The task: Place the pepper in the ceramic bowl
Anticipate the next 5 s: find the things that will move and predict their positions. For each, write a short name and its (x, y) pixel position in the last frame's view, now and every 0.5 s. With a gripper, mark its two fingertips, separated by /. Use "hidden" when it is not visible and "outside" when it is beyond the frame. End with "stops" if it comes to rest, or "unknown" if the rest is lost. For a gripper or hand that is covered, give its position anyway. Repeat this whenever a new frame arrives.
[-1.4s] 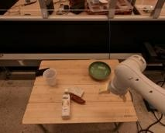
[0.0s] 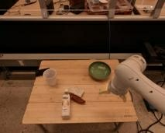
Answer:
robot's right gripper: (122, 100)/(100, 94) (122, 100)/(100, 94) (120, 99)/(99, 93) (110, 90)/(92, 89) (108, 90)/(90, 90) (106, 99)/(90, 101) (103, 100)/(88, 103) (91, 103)/(77, 110) (90, 100)/(76, 107) (86, 99)/(73, 106) (85, 97)/(72, 105)

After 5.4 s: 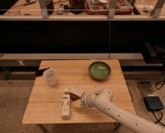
dark red pepper: (77, 99) (77, 99) (77, 99) (77, 99) (76, 99) (76, 99) (76, 99) (76, 99) (80, 99) (89, 100) (96, 94)
robot's right gripper: (82, 99)/(73, 104) (82, 100)/(74, 106) (81, 99)/(72, 104) (78, 98)/(70, 103) (79, 98)/(70, 103) (79, 99)/(70, 104) (78, 99)/(71, 103) (78, 99)/(72, 102) (81, 97)/(76, 100) (91, 99)/(86, 101) (99, 99)/(94, 99)

